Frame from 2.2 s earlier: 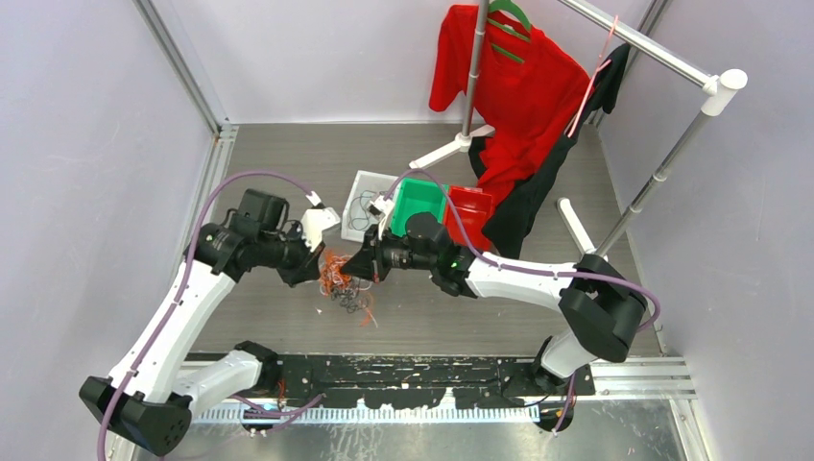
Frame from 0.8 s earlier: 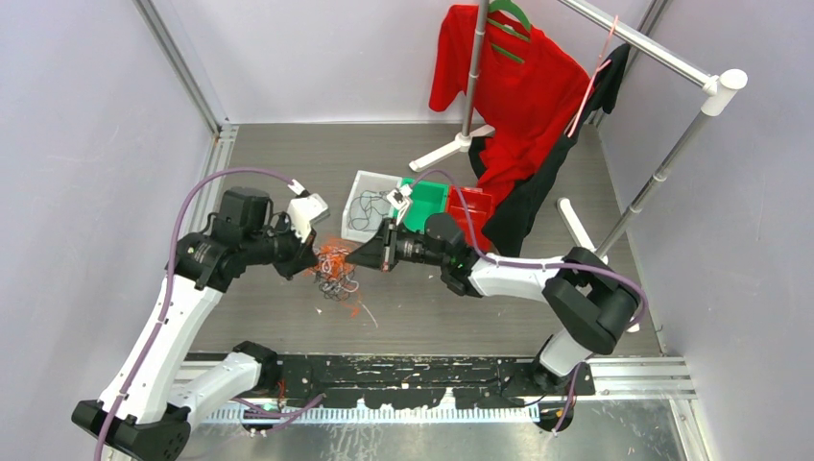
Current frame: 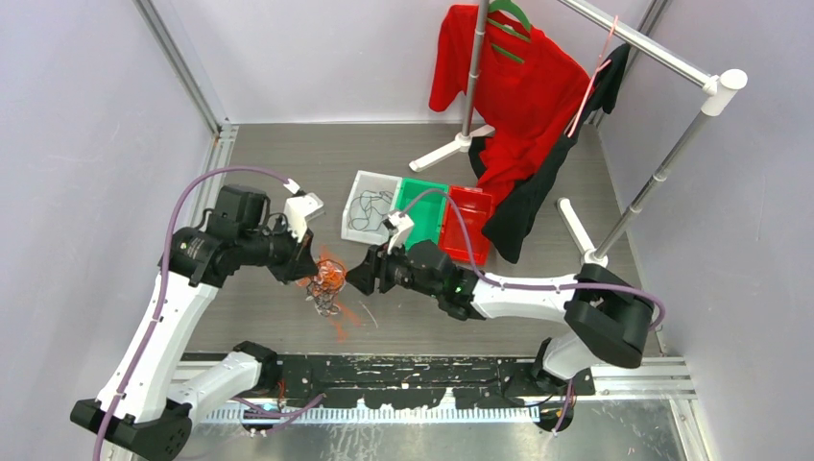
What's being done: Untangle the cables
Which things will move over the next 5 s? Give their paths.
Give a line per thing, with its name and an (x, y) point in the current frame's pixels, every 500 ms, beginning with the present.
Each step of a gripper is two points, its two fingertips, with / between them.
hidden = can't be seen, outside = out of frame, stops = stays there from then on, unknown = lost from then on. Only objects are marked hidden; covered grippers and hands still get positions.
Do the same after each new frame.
short orange cable: (328, 275) (325, 271) (324, 270) (333, 267) (350, 270) (349, 265) (346, 263) (342, 276) (333, 301) (332, 299) (340, 287)
long orange cable: (331, 288) (329, 282) (330, 280) (338, 278) (352, 281) (351, 273) (349, 267) (350, 281) (342, 310) (343, 311) (347, 303)
white cable: (327, 292) (326, 291) (325, 289) (330, 283) (344, 281) (331, 268) (314, 255) (317, 266) (322, 301) (321, 299) (334, 287)
thin black cable: (326, 298) (326, 296) (329, 293) (338, 291) (346, 294) (341, 280) (334, 266) (333, 278) (330, 314) (330, 311) (333, 303)
robot's left gripper: (317, 269)/(318, 269) (316, 266)/(317, 267) (326, 266)/(326, 267) (334, 269)/(335, 270) (328, 283)/(328, 284) (293, 254)/(294, 255) (250, 233)/(250, 234) (283, 253)/(283, 254) (313, 284)/(314, 286) (317, 285)/(319, 288) (296, 258)/(311, 293)
robot's right gripper: (344, 275)/(358, 267) (345, 268)/(362, 256) (326, 265)/(346, 253) (331, 254)/(347, 246) (370, 259)/(374, 258) (397, 264)/(399, 263) (398, 273)/(405, 270) (403, 292)/(429, 281) (345, 292)/(367, 271) (326, 292)/(332, 284) (349, 279)/(349, 279)

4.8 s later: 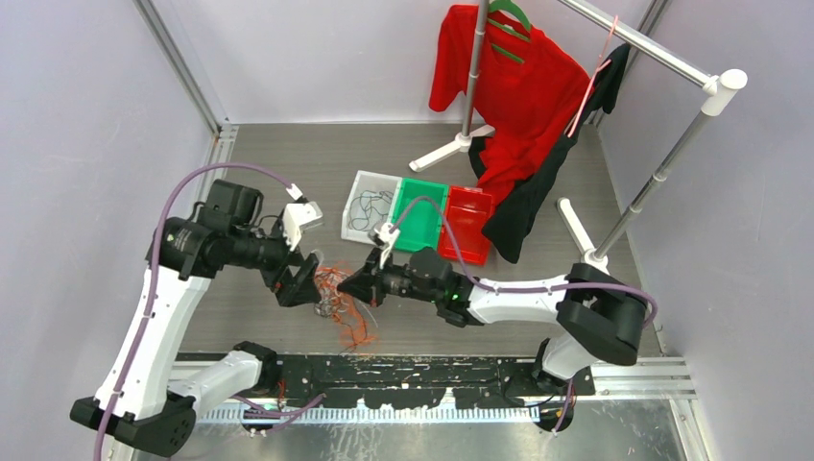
short orange cable: (338, 290) (342, 280) (337, 275) (321, 265) (323, 271) (325, 265) (327, 259) (328, 255) (326, 254) (322, 247) (314, 233)
long orange cable: (346, 306) (348, 299) (340, 298) (331, 285) (337, 280) (353, 279) (369, 278) (381, 278) (385, 279) (386, 281) (386, 286)
white cable: (331, 294) (341, 274) (333, 267) (326, 260) (346, 272) (361, 274) (376, 275) (389, 278) (398, 280) (397, 282) (394, 286)
thin black cable: (332, 306) (334, 297) (328, 294) (324, 285) (343, 282) (359, 288) (374, 294) (384, 298) stops
robot's left gripper: (305, 264)/(321, 296) (304, 270)/(318, 300) (322, 261)/(332, 272) (299, 263)/(300, 263) (261, 266)/(261, 267) (239, 277)/(240, 278) (259, 270)/(259, 271) (271, 240)/(271, 241) (275, 243)/(276, 244) (274, 220)/(274, 221) (258, 180)/(259, 181)
robot's right gripper: (338, 284)/(338, 284) (350, 279)/(350, 279) (339, 275)/(339, 275) (367, 248)/(368, 248) (405, 248)/(405, 248) (441, 249)/(442, 249) (413, 271)/(421, 266) (354, 263)/(372, 243) (317, 260)/(327, 237) (318, 268)/(327, 248) (325, 285)/(335, 269)

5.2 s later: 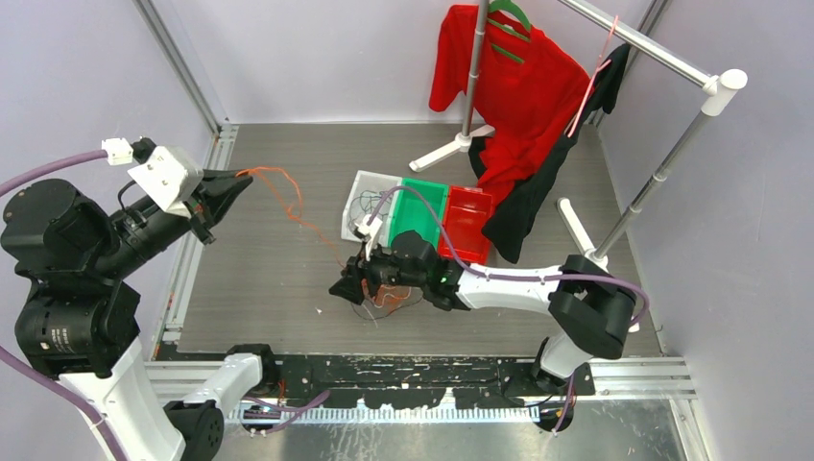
short orange cable: (310, 227) (312, 222) (312, 222) (314, 226) (336, 252) (365, 257) (361, 247) (340, 239) (316, 233) (327, 214) (335, 208)
long orange cable: (387, 288) (389, 288) (389, 290) (384, 290) (364, 289) (347, 293) (342, 294) (335, 299) (327, 305) stops
white cable: (393, 288) (398, 289) (395, 291) (392, 292) (382, 294) (365, 302) (357, 302) stops
thin black cable: (384, 301) (384, 301) (384, 300) (381, 298) (359, 294) (342, 301) (334, 305) (322, 306) (307, 307) stops
robot's left gripper: (252, 169)/(253, 170) (251, 163)/(252, 164) (250, 163)/(251, 164) (249, 164)/(251, 165) (289, 226)/(296, 232) (317, 245)/(325, 260) (322, 250)/(329, 266) (327, 252)/(328, 252) (315, 215)/(315, 216) (304, 173)/(304, 174) (302, 172)/(303, 173)
robot's right gripper: (330, 289)/(341, 273) (340, 282)/(354, 257) (344, 285)/(361, 263) (351, 262)/(354, 257) (336, 257)/(336, 256) (326, 255)/(326, 255) (316, 250)/(316, 250) (301, 241)/(312, 227) (338, 218)/(356, 208) (377, 220)/(400, 207) (429, 218)/(451, 214)

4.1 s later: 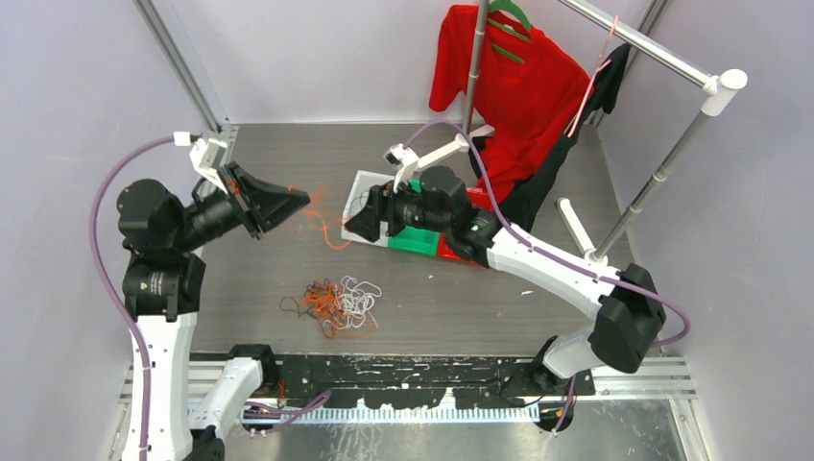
short orange cable: (320, 219) (329, 213) (337, 206) (346, 200) (344, 191) (342, 181) (343, 172) (356, 162) (372, 170) (381, 205) (377, 220)
white bin: (370, 209) (363, 210) (356, 211) (349, 211) (342, 214) (335, 216) stops
green bin: (417, 219) (410, 219) (402, 219) (394, 219) (389, 220) (384, 221) stops
red bin: (466, 227) (458, 227) (451, 227) (444, 227) (438, 227) (432, 227) stops
robot's left gripper: (308, 193)/(309, 193) (304, 173)/(305, 174) (301, 172)/(302, 172) (298, 170)/(299, 171) (300, 157)/(301, 157) (313, 137)/(313, 137) (324, 121)/(324, 121) (328, 97)/(329, 98) (355, 112)/(356, 112) (379, 147)/(380, 148) (366, 179)/(366, 179)
robot's right gripper: (347, 225)/(365, 213) (393, 215)/(418, 205) (430, 219)/(449, 216) (410, 226)/(423, 224) (391, 237)/(416, 233) (381, 214)/(407, 212) (399, 208)/(424, 208) (407, 209)/(429, 210) (412, 212)/(433, 213) (418, 207)/(439, 208) (423, 209)/(445, 211)

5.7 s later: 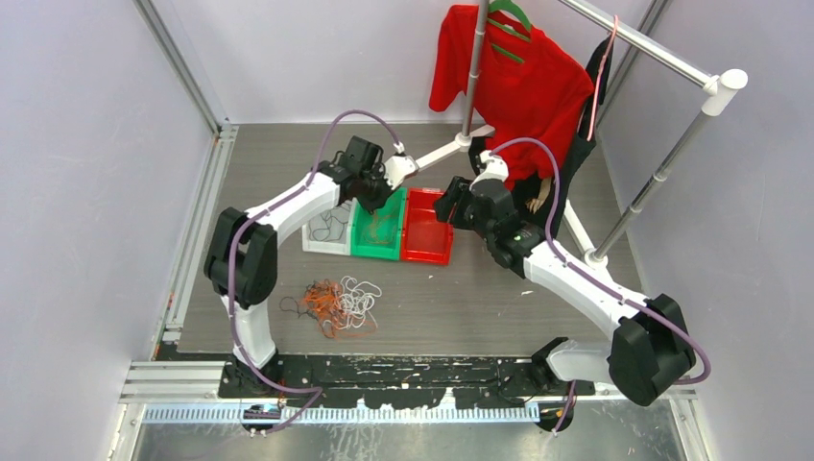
long orange cable: (327, 306) (327, 306) (327, 306) (327, 306) (322, 299) (318, 291) (319, 287) (315, 282) (317, 271) stops
thin black cable: (307, 307) (307, 307) (307, 307) (307, 307) (304, 304) (302, 300) (306, 294) (306, 289) (306, 282) stops
robot's left gripper: (382, 204)/(383, 205) (381, 182)/(398, 208) (331, 193)/(349, 217) (315, 283)/(320, 298) (313, 293)/(314, 295) (309, 254)/(309, 255) (310, 241)/(310, 242) (312, 237)/(312, 238) (305, 215)/(305, 216) (295, 189)/(296, 190) (306, 203)/(307, 204)
robot's right gripper: (436, 203)/(455, 207) (431, 202)/(460, 207) (421, 198)/(449, 201) (374, 255)/(401, 247) (374, 262)/(399, 254) (349, 265)/(373, 250) (327, 274)/(348, 250) (313, 250)/(336, 232) (341, 274)/(364, 259) (360, 291)/(384, 276) (322, 252)/(342, 225)

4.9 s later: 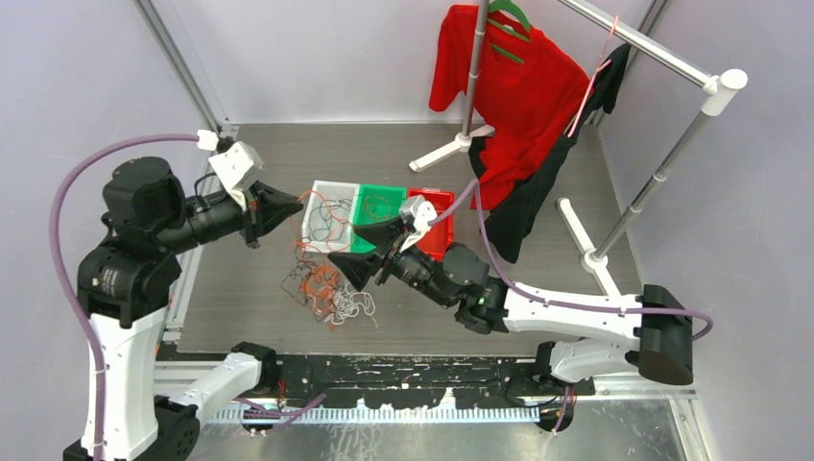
long orange cable: (320, 267) (323, 272) (325, 276) (322, 248) (316, 228) (312, 249) (316, 254) (317, 255) (307, 248) (290, 227) (270, 206)
thin black cable: (303, 281) (304, 283) (306, 285) (311, 290) (334, 293) (310, 286) (303, 288) (303, 288) (303, 287) (300, 280) (291, 270)
robot's left gripper: (303, 199)/(304, 200) (310, 204)/(311, 204) (313, 203)/(314, 204) (293, 160)/(294, 161) (271, 130)/(272, 131) (295, 159)/(296, 159) (298, 167)/(299, 168) (295, 167)/(296, 168) (269, 153)/(270, 154) (227, 107)/(228, 108) (166, 56)/(168, 57)
robot's right gripper: (329, 254)/(352, 229) (299, 255)/(316, 230) (287, 240)/(301, 225) (315, 279)/(327, 267) (339, 293)/(356, 281) (315, 256)/(337, 229) (299, 248)/(315, 227) (298, 227)/(299, 226) (321, 247)/(321, 247) (363, 263)/(363, 263) (393, 278)/(398, 276)

